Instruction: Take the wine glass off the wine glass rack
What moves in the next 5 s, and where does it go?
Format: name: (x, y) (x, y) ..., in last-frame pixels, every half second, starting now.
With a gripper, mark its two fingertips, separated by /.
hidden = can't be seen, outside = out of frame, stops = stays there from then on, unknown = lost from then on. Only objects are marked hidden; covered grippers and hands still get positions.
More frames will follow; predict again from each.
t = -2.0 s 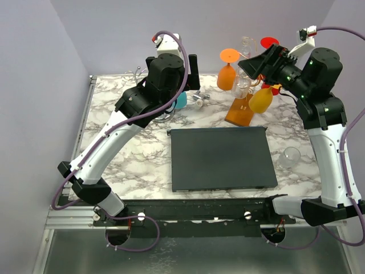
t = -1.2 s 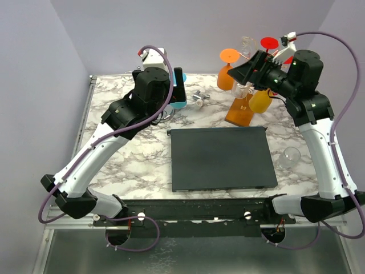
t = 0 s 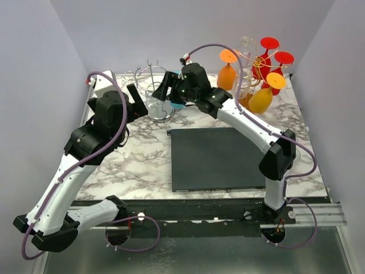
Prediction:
robot's left gripper: (118, 108)/(141, 100) (120, 114)/(142, 105) (122, 116)/(140, 106) (130, 114)/(145, 103) (133, 113)/(146, 102) (136, 112)/(148, 100) (139, 111)/(150, 99) (141, 110)/(152, 99) (142, 109)/(152, 98) (144, 107)/(152, 97) (145, 106)/(152, 97)
robot's right gripper: (154, 94)/(167, 97) (157, 95)/(165, 97) (158, 94)/(164, 96) (157, 95)/(161, 97) (156, 97)/(158, 98) (157, 97)/(158, 97) (157, 98)/(158, 98) (157, 98)/(157, 98) (157, 99)/(157, 99) (157, 100)/(157, 100) (157, 103)/(157, 103)

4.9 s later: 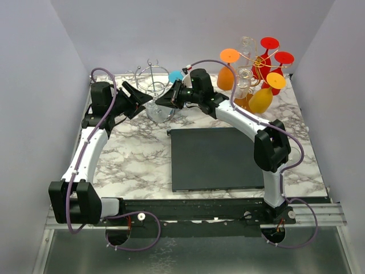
clear wine glass: (156, 107) (156, 110) (157, 111) (156, 111) (156, 108) (157, 102) (157, 94) (157, 85) (157, 79) (159, 79) (163, 82)
robot's left gripper: (145, 106)/(152, 97) (148, 109)/(152, 101) (150, 106)/(152, 102) (151, 104)/(151, 102) (152, 99)/(152, 99) (151, 89)/(151, 89) (147, 81)/(147, 81) (144, 73)/(144, 73) (142, 70)/(142, 70) (144, 72)/(144, 72) (150, 84)/(139, 67)
robot's right gripper: (157, 103)/(157, 103) (157, 104)/(157, 104) (158, 105)/(158, 105) (158, 103)/(158, 103) (159, 98)/(159, 98) (158, 89)/(161, 92) (173, 82)/(179, 87) (170, 91)/(173, 96) (165, 88)/(166, 93) (163, 85)/(162, 87) (164, 84)/(164, 84)

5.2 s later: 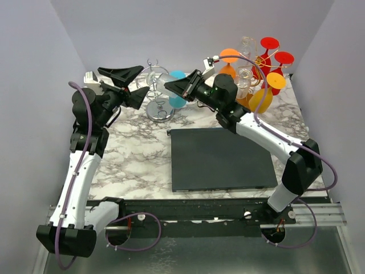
clear wine glass: (164, 84) (161, 104) (156, 130) (155, 143) (156, 146) stops
robot's left gripper: (148, 86)/(142, 67) (120, 96)/(131, 80) (114, 97)/(128, 81) (112, 92)/(126, 76) (113, 90)/(127, 74) (113, 89)/(128, 73) (116, 89)/(130, 73) (118, 89)/(132, 74) (119, 89)/(133, 74) (119, 88)/(133, 73) (118, 86)/(132, 71)
robot's right gripper: (166, 85)/(166, 85) (159, 111)/(159, 111) (152, 137)/(152, 137) (154, 148)/(154, 148) (155, 151)/(157, 150) (147, 149)/(156, 143) (140, 135)/(155, 126) (168, 88)/(183, 88) (173, 75)/(184, 78) (179, 74)/(189, 79) (179, 76)/(188, 81)

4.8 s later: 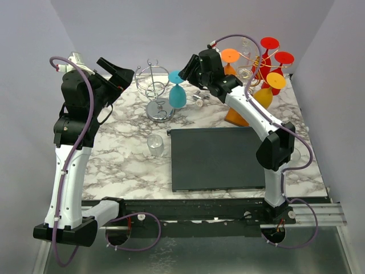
blue wine glass: (177, 91) (177, 91) (176, 89) (184, 85) (187, 85) (191, 87) (191, 94) (186, 95) (175, 75) (169, 62) (168, 66)
robot's left gripper: (118, 86)/(132, 71) (118, 86)/(132, 71) (117, 84)/(131, 69) (117, 84)/(131, 69) (117, 84)/(131, 69) (117, 84)/(131, 69) (120, 88)/(135, 73) (129, 96)/(141, 82) (144, 87)/(151, 77) (149, 73)/(149, 71) (151, 75)/(147, 77)
robot's right gripper: (180, 74)/(189, 78) (179, 76)/(186, 80) (180, 78)/(182, 80) (180, 74)/(180, 74) (183, 74)/(183, 74) (186, 76)/(186, 76) (187, 82)/(187, 82) (187, 85)/(187, 85) (186, 65)/(186, 65) (185, 52)/(185, 52) (193, 53)/(193, 53)

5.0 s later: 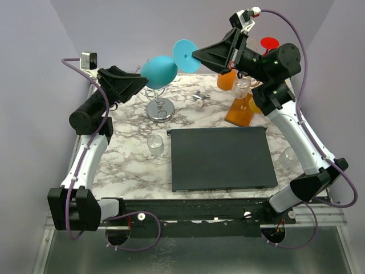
blue wine glass: (168, 66) (168, 70) (163, 71) (121, 58) (111, 70) (109, 89) (110, 103) (114, 102) (116, 100) stops
robot's left gripper: (151, 75)/(146, 77) (149, 79)/(145, 81) (147, 81)/(147, 81) (124, 59)/(124, 59) (103, 88)/(103, 88) (107, 98)/(107, 98) (116, 96)/(116, 96) (118, 98)/(120, 97) (113, 93)/(120, 89) (110, 89)/(118, 85) (105, 85)/(115, 80)
robot's right gripper: (193, 53)/(193, 53) (198, 54)/(198, 54) (196, 45)/(194, 52) (205, 40)/(215, 48) (205, 57)/(219, 63) (207, 65)/(222, 70) (209, 68)/(224, 73) (209, 68)/(224, 74) (209, 68)/(224, 74) (212, 68)/(228, 74) (223, 64)/(241, 70)

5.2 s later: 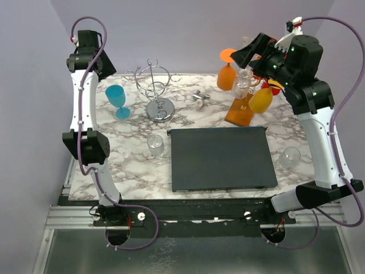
yellow wine glass: (266, 94) (266, 94) (266, 94) (266, 94) (266, 94) (267, 94) (270, 94) (267, 92) (265, 88) (267, 82) (274, 79)
robot's left gripper: (101, 80)/(111, 74) (130, 77)/(147, 71) (166, 104)/(186, 102) (171, 111)/(190, 110) stops
robot's right gripper: (234, 54)/(251, 62) (283, 65)/(294, 79) (288, 84)/(290, 97) (288, 84)/(288, 91) (282, 81)/(282, 86) (281, 82)/(281, 83) (282, 81)/(282, 81) (277, 79)/(277, 79) (276, 75)/(276, 75) (278, 70)/(278, 70) (286, 68)/(286, 68)

